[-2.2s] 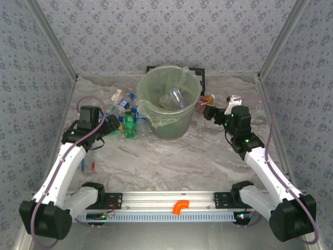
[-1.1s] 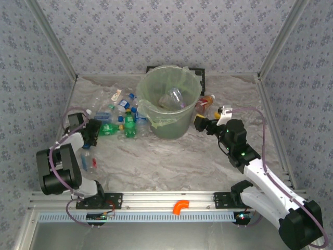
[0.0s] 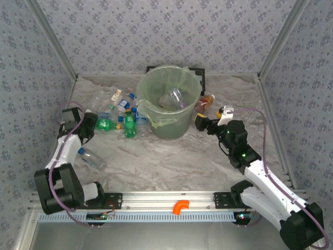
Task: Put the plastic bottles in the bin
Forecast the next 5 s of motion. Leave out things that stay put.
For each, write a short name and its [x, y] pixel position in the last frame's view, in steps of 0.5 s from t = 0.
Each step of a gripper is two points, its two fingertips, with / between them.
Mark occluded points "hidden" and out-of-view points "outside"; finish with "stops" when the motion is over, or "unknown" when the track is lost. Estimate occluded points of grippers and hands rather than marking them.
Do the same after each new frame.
green bottle with yellow cap: [107, 124] [110, 113] [125, 100] [139, 87] [148, 80] [151, 81] [152, 100] [156, 106] stops
robot's left gripper: [92, 128]/[95, 118] [93, 111]/[99, 102] [104, 86]/[116, 82] [126, 72]/[139, 73] [136, 64]/[150, 67] [141, 68]/[154, 71] [136, 69]/[158, 74] [132, 69]/[155, 73] [99, 98]/[120, 92] [84, 140]/[96, 126] [86, 162]/[97, 148]
robot's right gripper: [199, 114]/[216, 113] [198, 114]/[216, 113] [199, 114]/[216, 112] [194, 119]/[211, 114] [190, 122]/[206, 114] [189, 123]/[205, 115] [189, 123]/[206, 115] [189, 123]/[206, 115] [185, 126]/[201, 117] [182, 129]/[198, 118] [182, 129]/[198, 118]

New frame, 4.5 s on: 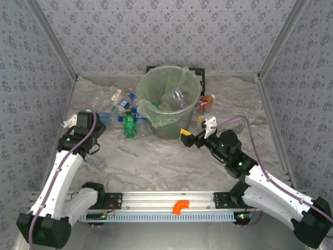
clear blue-capped bottle with red mark: [92, 158] [92, 158] [91, 158] [90, 157] [92, 143] [105, 112] [130, 91] [150, 81] [161, 80] [164, 76] [168, 86]
robot's left gripper: [84, 139]/[96, 125] [86, 162]/[97, 148] [90, 169]/[100, 156] [93, 165]/[100, 156] [93, 151]/[99, 142] [103, 119]/[112, 115] [124, 95]/[135, 97] [149, 85]/[160, 89] [155, 86]/[166, 87] [160, 85]/[170, 80] [168, 88]/[175, 82]
robot's right gripper: [182, 129]/[198, 118] [182, 129]/[198, 118] [182, 129]/[198, 118] [182, 129]/[198, 118] [182, 129]/[198, 118] [182, 128]/[199, 118] [186, 125]/[203, 114] [191, 120]/[210, 111] [193, 119]/[213, 110] stops

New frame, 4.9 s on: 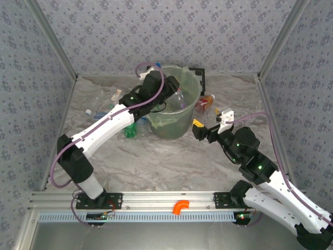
clear blue-capped bottle with red mark: [168, 83] [170, 97] [173, 104] stops
robot's left gripper: [166, 88]/[174, 82] [171, 89]/[184, 76] [169, 90]/[183, 77] [147, 85]/[166, 77] [124, 101]/[145, 98] [117, 110]/[137, 108] [112, 112]/[133, 110] [113, 114]/[133, 111] [112, 114]/[132, 112] [108, 115]/[128, 112] [106, 115]/[127, 112]
robot's right gripper: [195, 120]/[215, 111] [197, 119]/[218, 111] [198, 119]/[219, 111] [205, 105]/[226, 106] [212, 99]/[229, 106] [200, 92]/[215, 99] [201, 108]/[216, 115] [219, 113]/[234, 122] [204, 104]/[214, 114] [202, 98]/[208, 110] [210, 93]/[215, 106]

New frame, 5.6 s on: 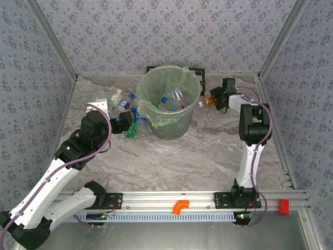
bottle with red and gold label: [212, 100] [210, 91] [209, 81] [186, 80] [171, 84] hidden hidden hidden hidden hidden hidden
robot's left gripper: [106, 115]/[126, 112] [106, 115]/[127, 113] [115, 116]/[134, 116] [116, 117]/[135, 117] [115, 117]/[134, 118] [115, 117]/[133, 118] [114, 117]/[132, 118] [113, 118]/[133, 117] [105, 113]/[124, 108] [99, 118]/[114, 111] [93, 124]/[102, 111]
robot's right gripper: [213, 94]/[217, 103] [220, 77]/[226, 87] [213, 71]/[225, 76] [180, 75]/[194, 73] [163, 82]/[178, 78] [157, 85]/[180, 78] [158, 86]/[181, 79] [171, 89]/[194, 83] [196, 102]/[218, 100] [201, 110]/[221, 108] [202, 112]/[222, 110]

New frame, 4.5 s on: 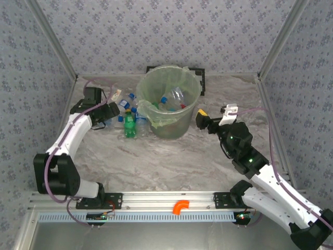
water bottle with blue label: [107, 119] [107, 119] [107, 119] [107, 119] [106, 120] [105, 115] [103, 102] [120, 75] [144, 66] [163, 67] [169, 73]
robot's left gripper: [99, 119]/[114, 111] [93, 124]/[102, 111] [95, 124]/[99, 110] [97, 124]/[101, 111] [98, 124]/[101, 114] [94, 122]/[97, 112] [86, 102]/[93, 92] [102, 65]/[115, 61] [136, 53]/[149, 53] [157, 56]/[169, 58] [161, 55]/[175, 57]
robot's right gripper: [201, 110]/[221, 108] [202, 112]/[222, 110] [203, 112]/[223, 110] [204, 113]/[223, 111] [204, 113]/[224, 111] [205, 113]/[224, 110] [205, 113]/[225, 110] [209, 112]/[228, 109] [207, 115]/[227, 111] stops

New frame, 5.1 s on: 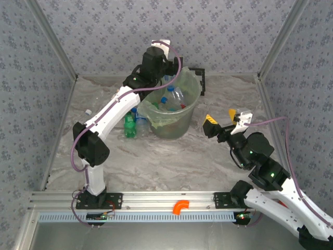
water bottle with blue label: [170, 74] [161, 98] stops
clear bottle with white cap: [96, 102] [96, 102] [96, 102] hidden hidden hidden [96, 102] [96, 102] [96, 102] [96, 107] [95, 116]
robot's left gripper: [159, 55]/[177, 58] [156, 56]/[177, 58] [135, 62]/[156, 61] [97, 88]/[115, 81] [97, 97]/[112, 90] [100, 91]/[115, 87] [92, 93]/[106, 89] [91, 97]/[105, 94] [90, 100]/[106, 96] [91, 102]/[102, 99] [88, 116]/[99, 112]
robot's right gripper: [207, 115]/[228, 111] [206, 115]/[227, 111] [203, 116]/[224, 111] [195, 116]/[215, 110] [192, 117]/[212, 111] [193, 119]/[213, 111] [191, 121]/[211, 113] [188, 121]/[208, 113] [190, 120]/[210, 113] [192, 119]/[212, 112] [194, 122]/[213, 115]

